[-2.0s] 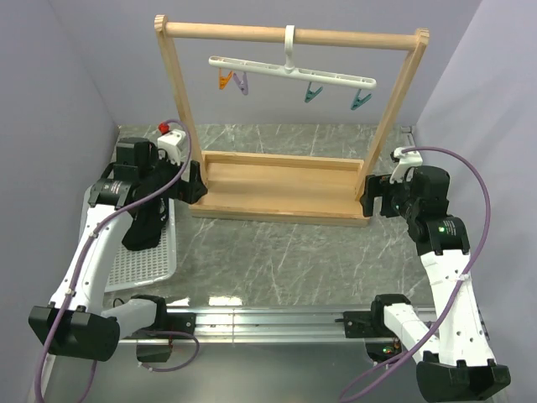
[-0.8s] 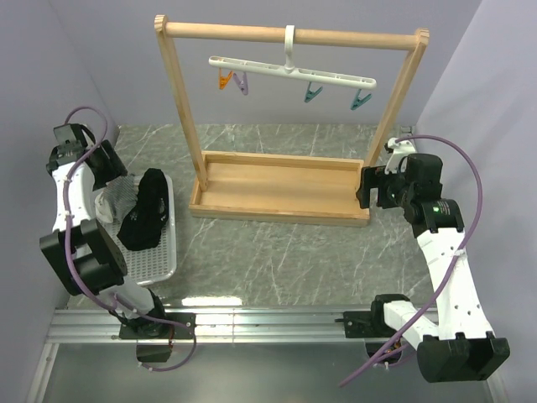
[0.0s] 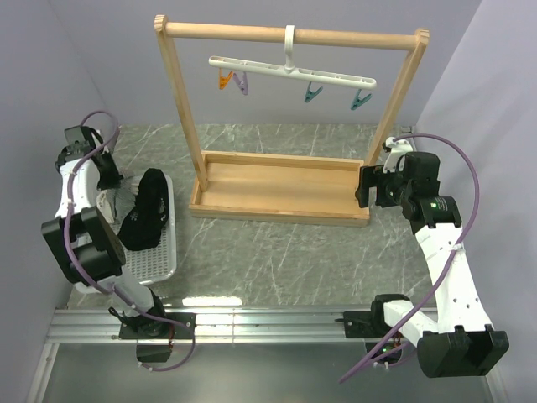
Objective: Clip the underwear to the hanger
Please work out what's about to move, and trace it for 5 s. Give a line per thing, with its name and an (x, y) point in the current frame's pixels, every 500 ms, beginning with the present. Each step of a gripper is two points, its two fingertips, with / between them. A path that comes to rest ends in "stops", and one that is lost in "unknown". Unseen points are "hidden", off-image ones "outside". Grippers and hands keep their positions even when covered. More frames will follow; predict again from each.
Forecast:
grey striped underwear: (124, 198) (118, 186) (141, 188) (212, 247) (261, 271) (272, 272) (272, 272) (272, 270) (270, 270) (286, 275) (290, 277)
robot's left gripper: (118, 185)/(118, 185) (103, 155)/(103, 155) (126, 149)/(126, 149) (218, 221)/(218, 221) (276, 242)/(276, 242) (285, 227)/(285, 254) (315, 277)/(313, 297) (320, 284)/(319, 298) (307, 286)/(307, 286) (303, 248)/(303, 248) (273, 223)/(273, 223)
robot's right gripper: (357, 193)/(386, 189) (357, 193)/(387, 189) (358, 190)/(387, 185) (352, 198)/(379, 190) (351, 198)/(378, 190) (353, 195)/(381, 190) (365, 183)/(389, 187) (364, 181)/(387, 185) (365, 180)/(387, 184) (361, 179)/(381, 180) (359, 197)/(377, 194)

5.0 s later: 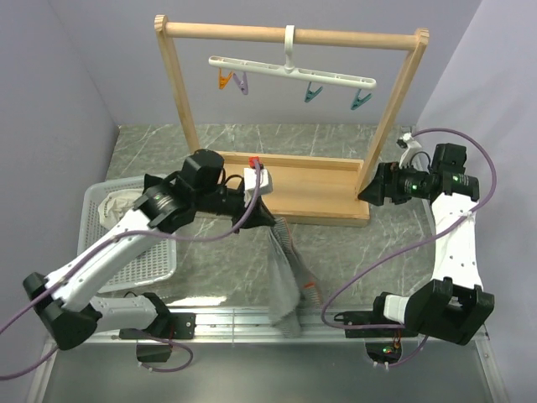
grey striped underwear: (290, 277) (278, 275) (266, 273) (263, 273) (263, 273) (263, 274) (263, 275) (262, 274) (261, 274) (259, 270) (253, 256)
robot's left gripper: (275, 222)/(275, 222) (246, 216)/(246, 216) (244, 219)/(244, 220) (240, 221)/(241, 222) (236, 220)/(239, 227) (233, 215)/(237, 224) (229, 218)/(234, 227) (235, 225)/(235, 225) (234, 224)/(234, 224) (232, 217)/(232, 217) (230, 213)/(230, 213)
robot's right gripper: (359, 195)/(378, 192) (340, 230)/(353, 220) (306, 253)/(316, 247) (294, 272)/(304, 268) (294, 273)/(302, 270) (296, 275)/(308, 271) (297, 259)/(310, 253) (300, 264)/(317, 258) (301, 271)/(314, 268) (310, 244)/(310, 244) (301, 252)/(318, 249)

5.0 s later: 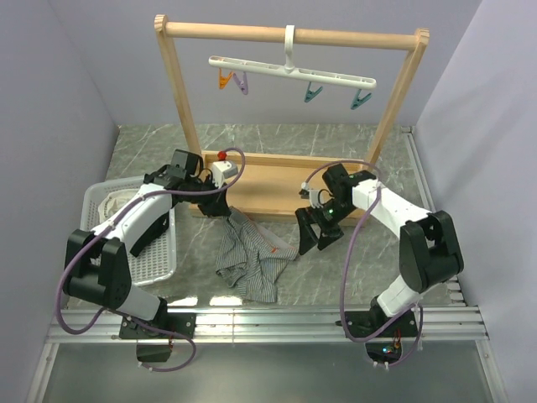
grey striped underwear: (253, 256) (253, 256) (255, 254) (268, 226) (277, 230) (279, 262) (279, 258) (279, 250) (282, 242) stops
robot's left gripper: (230, 213)/(230, 213) (231, 216)/(231, 216) (230, 214)/(230, 214) (213, 187)/(213, 187) (209, 204)/(209, 204) (212, 237)/(212, 237) (224, 226)/(224, 226) (229, 216)/(229, 216) (228, 204)/(232, 206) (214, 186)/(226, 199) (227, 213)/(236, 227)
robot's right gripper: (301, 252)/(318, 249) (285, 253)/(300, 253) (291, 243)/(291, 243) (331, 200)/(331, 200) (348, 211)/(348, 211) (345, 237)/(345, 237) (330, 225)/(330, 225) (329, 217)/(329, 217) (329, 205)/(331, 204) (330, 198)/(343, 190) (314, 239)/(320, 231)

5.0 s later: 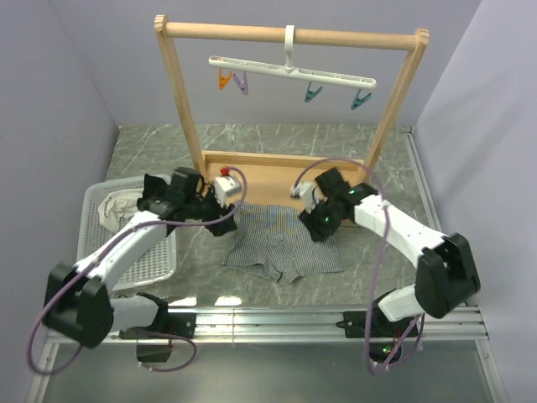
grey striped underwear: (283, 240) (283, 240) (282, 252) (281, 261) stops
robot's left gripper: (228, 213)/(236, 227) (230, 240)/(236, 252) (221, 255)/(224, 266) (216, 266)/(219, 278) (229, 253)/(232, 265) (226, 262)/(229, 274) (231, 230)/(239, 250) (225, 131)/(246, 144) (208, 82)/(222, 85) (217, 79)/(227, 81) (214, 74)/(222, 75)
robot's right gripper: (314, 240)/(320, 231) (321, 263)/(326, 254) (321, 272)/(324, 263) (323, 283)/(326, 272) (308, 265)/(311, 256) (312, 279)/(314, 268) (298, 245)/(303, 233) (302, 184)/(320, 165) (291, 145)/(316, 130) (280, 146)/(302, 130) (266, 161)/(286, 144)

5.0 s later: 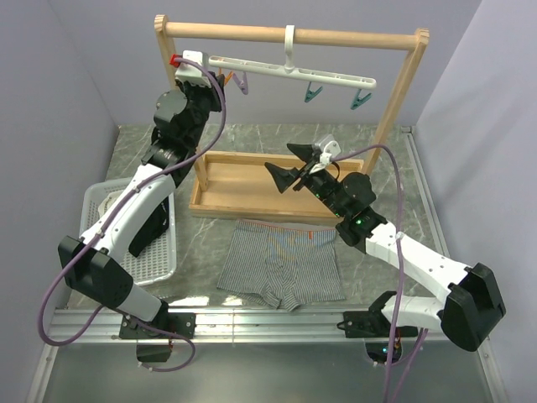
robot's left gripper: (214, 74)/(222, 75) (215, 70)/(222, 70) (224, 69)/(225, 69) (228, 78)/(228, 78) (222, 82)/(222, 82) (224, 88)/(224, 88) (225, 92)/(225, 92) (220, 94)/(225, 94) (218, 97)/(230, 101) (223, 92)/(235, 96) (226, 90)/(235, 92)
robot's right gripper: (266, 161)/(286, 144) (262, 157)/(282, 140) (256, 149)/(277, 132) (251, 131)/(268, 118) (234, 123)/(250, 109) (219, 112)/(235, 99) (218, 105)/(228, 96) (221, 99)/(224, 96) stops

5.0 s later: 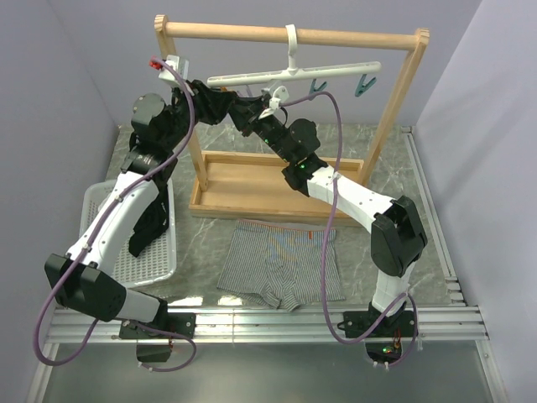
grey striped underwear: (281, 264) (281, 264) (281, 264) (281, 264) (281, 264) (281, 264) (282, 266) (283, 272) (283, 272) (283, 272) (265, 243)
robot's right gripper: (222, 101)/(225, 98) (225, 110)/(232, 104) (234, 122)/(241, 115) (239, 157)/(248, 145) (246, 214)/(256, 200) (247, 236)/(257, 224) (247, 258)/(254, 245) (245, 239)/(256, 221) (245, 246)/(256, 226) (249, 246)/(250, 243) (250, 217)/(250, 217)

